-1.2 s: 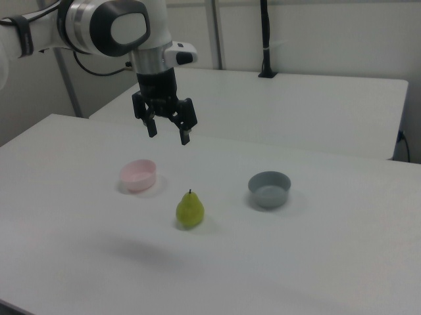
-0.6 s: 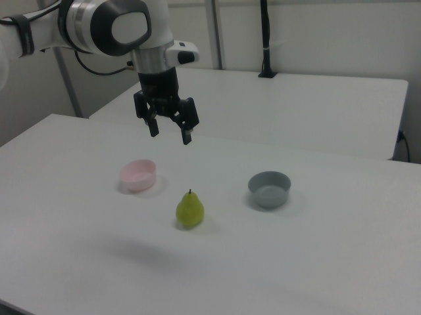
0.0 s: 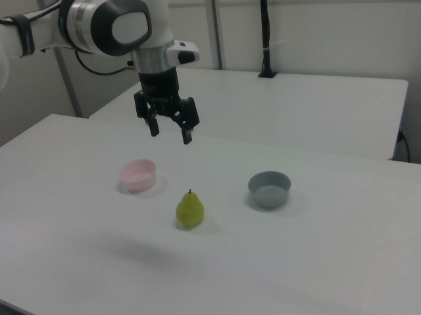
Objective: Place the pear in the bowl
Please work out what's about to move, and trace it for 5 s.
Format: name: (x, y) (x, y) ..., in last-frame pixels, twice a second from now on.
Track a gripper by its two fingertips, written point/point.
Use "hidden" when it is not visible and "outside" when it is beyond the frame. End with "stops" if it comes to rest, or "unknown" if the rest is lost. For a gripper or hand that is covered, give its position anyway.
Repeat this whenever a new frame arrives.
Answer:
green pear: (190, 210) (190, 210) (190, 210) (191, 211) (191, 211) (189, 192) (184, 171) (172, 157) (153, 152) (140, 151) (138, 159)
gripper: (188, 143)/(158, 136) (196, 147)/(167, 141) (201, 165)/(172, 161) (200, 194)/(172, 193) (205, 210)/(176, 211) (204, 209)/(181, 210) (197, 171)/(173, 172) (180, 159)/(157, 157) (153, 149)/(134, 144) (148, 159)/(131, 155) (145, 170)/(126, 166)

